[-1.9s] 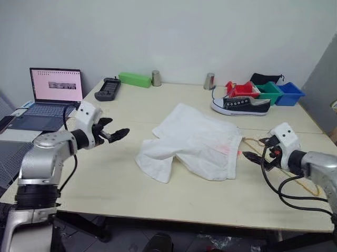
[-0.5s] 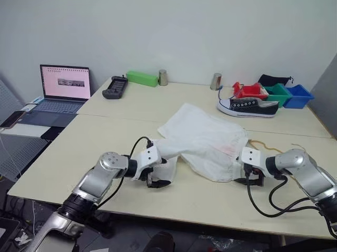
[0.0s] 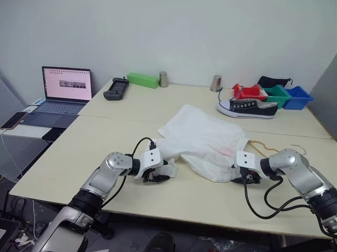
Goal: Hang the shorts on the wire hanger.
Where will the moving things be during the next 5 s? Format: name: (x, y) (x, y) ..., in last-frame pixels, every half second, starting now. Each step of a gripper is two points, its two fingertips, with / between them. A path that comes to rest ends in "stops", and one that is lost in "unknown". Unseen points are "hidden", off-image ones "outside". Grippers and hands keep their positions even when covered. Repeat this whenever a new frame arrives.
white shorts: (199, 145) (199, 144) (193, 154) (186, 97) (181, 102) (180, 129) (179, 156) (178, 163) (167, 166) (154, 169) (155, 168)
yellow wire hanger: (288, 163) (289, 164) (291, 168) (291, 167) (287, 168) (285, 166) (283, 164) (282, 163) (274, 157) (255, 147) (253, 146)
left gripper: (168, 163)/(170, 177) (155, 157)/(155, 160) (133, 169)/(131, 173) (126, 79)/(126, 82) (128, 92)/(129, 95) (128, 133)/(126, 136) (127, 173)/(124, 177) (125, 169)/(120, 187) (199, 134)/(199, 158) (226, 140)/(231, 164) (221, 138)/(227, 161)
right gripper: (232, 167)/(231, 181) (233, 169)/(232, 173) (244, 184)/(242, 189) (247, 94)/(245, 97) (231, 104)/(230, 106) (230, 144)/(228, 148) (228, 184)/(227, 189) (231, 180)/(235, 203) (280, 149)/(266, 162) (290, 143)/(277, 159) (288, 142)/(278, 159)

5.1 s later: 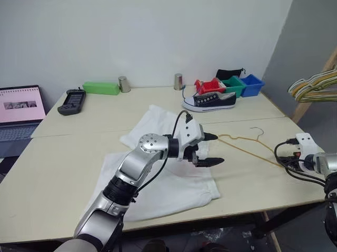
white shorts: (156, 167) (160, 167) (159, 167) (160, 167) (160, 167) (160, 167) (160, 167) (160, 167) (165, 165) stops
yellow wire hanger: (254, 146) (260, 146) (241, 116) (213, 107) (181, 108) (182, 107) (183, 106) (185, 110) (196, 122) (199, 126) (200, 122)
left gripper: (218, 137)/(224, 160) (210, 134)/(216, 156) (171, 104)/(180, 121) (161, 103)/(167, 118) (163, 119)/(163, 135) (162, 118)/(163, 130) (162, 118)/(162, 125) (160, 115)/(161, 118) (170, 113)/(170, 116) (174, 115)/(174, 118) (174, 113)/(174, 117)
right gripper: (287, 142)/(277, 159) (282, 161)/(281, 164) (273, 124)/(272, 128) (249, 103)/(249, 106) (221, 96)/(220, 99) (222, 99)/(221, 107) (224, 101)/(221, 114) (227, 104)/(223, 125) (232, 106)/(225, 128) (232, 114)/(227, 129) (229, 123)/(228, 126)

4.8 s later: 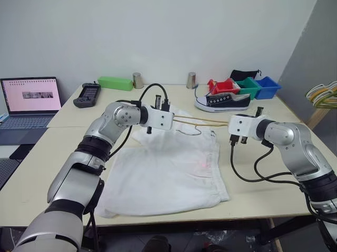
yellow wire hanger: (200, 123) (200, 120) (204, 118) (248, 163) (259, 185) (253, 182) (253, 183) (253, 191) (245, 194) (237, 195) (232, 185)
left gripper: (174, 114)/(174, 117) (175, 112)/(174, 116) (175, 101)/(176, 125) (181, 124)/(188, 148) (183, 134)/(192, 157) (182, 134)/(190, 157) (181, 134)/(189, 157) (180, 135)/(187, 158) stops
right gripper: (230, 122)/(229, 126) (227, 123)/(226, 125) (237, 135)/(235, 138) (268, 202)/(266, 205) (274, 234)/(273, 237) (265, 232)/(264, 235) (262, 231)/(261, 234) (264, 241)/(263, 244) (255, 243)/(254, 246) (245, 239)/(244, 243) (235, 224)/(234, 227)

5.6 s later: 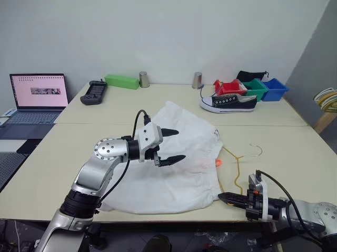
white shorts: (167, 163) (171, 156) (168, 147) (166, 143) (163, 145) (160, 146) (157, 147) (155, 149) (155, 154) (155, 157) (156, 159)
yellow wire hanger: (227, 166) (231, 141) (208, 117) (193, 106) (188, 108) (183, 110) (181, 111) (182, 113) (180, 122) (173, 112) (171, 109)
left gripper: (179, 132)/(186, 156) (178, 129)/(184, 154) (166, 93)/(170, 118) (162, 76)/(163, 100) (159, 84)/(159, 100) (155, 92)/(156, 99) (155, 97)/(155, 100) (157, 105)/(157, 108) (148, 127)/(148, 129) (142, 128)/(143, 130) (140, 129)/(142, 131)
right gripper: (219, 195)/(218, 197) (223, 174)/(223, 176) (221, 145)/(220, 147) (219, 128)/(218, 130) (215, 127)/(214, 129) (211, 125)/(210, 128) (210, 123)/(209, 127) (210, 118)/(204, 137) (220, 130)/(213, 153) (206, 136)/(197, 152) (199, 144)/(195, 150)

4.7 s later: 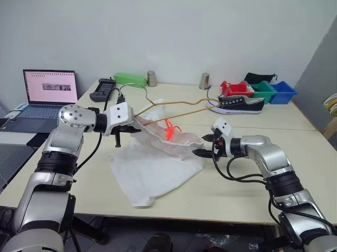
white shorts: (155, 159) (156, 159) (156, 158) (157, 160) (164, 160) (176, 160) (182, 161) (184, 161) (182, 160) (182, 159) (185, 155)
yellow wire hanger: (171, 108) (171, 109) (169, 118) (166, 132) (170, 136) (176, 135) (180, 137) (182, 140) (182, 138) (184, 136) (196, 128)
left gripper: (140, 129)/(141, 131) (141, 130)/(142, 132) (140, 133)/(141, 135) (137, 140)/(138, 142) (142, 139)/(142, 141) (151, 134)/(151, 136) (157, 134)/(157, 136) (158, 137)/(158, 139) (157, 135)/(157, 138) (160, 129)/(159, 140) (162, 117)/(163, 138)
right gripper: (201, 138)/(192, 152) (197, 147)/(196, 149) (202, 142)/(201, 145) (206, 146)/(205, 148) (207, 143)/(205, 148) (208, 135)/(204, 144) (212, 135)/(206, 151) (212, 139)/(209, 152) (210, 141)/(209, 145) (211, 141)/(210, 144) (217, 141)/(215, 144)

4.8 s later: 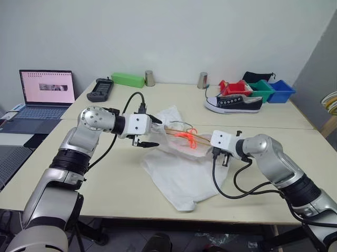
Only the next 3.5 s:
white shorts: (184, 159) (188, 148) (230, 147) (286, 153) (311, 160) stops
yellow wire hanger: (186, 135) (209, 117) (270, 120) hidden hidden hidden hidden hidden
left gripper: (162, 123)/(160, 144) (161, 108)/(168, 129) (221, 108)/(229, 133) (268, 105)/(278, 135) (280, 88)/(293, 119) (285, 77)/(300, 108) stops
right gripper: (212, 143)/(211, 145) (223, 138)/(222, 141) (276, 146)/(273, 148) outside outside outside outside outside

